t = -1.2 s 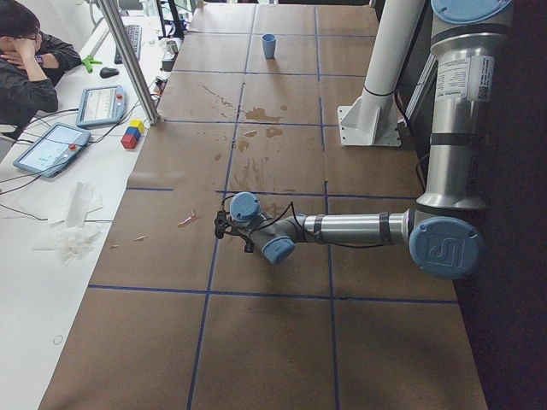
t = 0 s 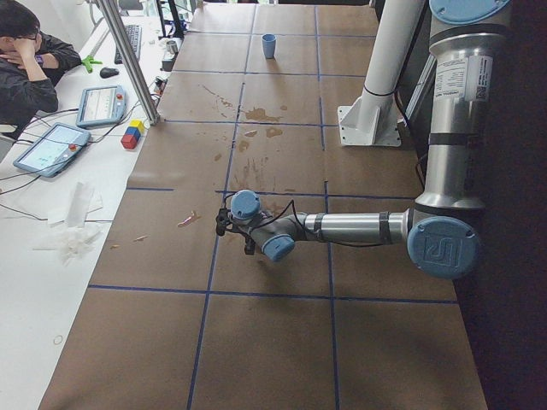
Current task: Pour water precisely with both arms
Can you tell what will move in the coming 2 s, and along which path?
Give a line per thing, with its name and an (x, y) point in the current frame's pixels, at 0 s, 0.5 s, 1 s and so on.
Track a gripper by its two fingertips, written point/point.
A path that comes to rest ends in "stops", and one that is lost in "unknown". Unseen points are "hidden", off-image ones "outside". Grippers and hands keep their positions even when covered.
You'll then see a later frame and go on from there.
robot's left gripper: (252, 249)/(255, 227) (241, 253)/(248, 229) (232, 270)/(241, 243) (239, 289)/(246, 259) (248, 296)/(254, 265)

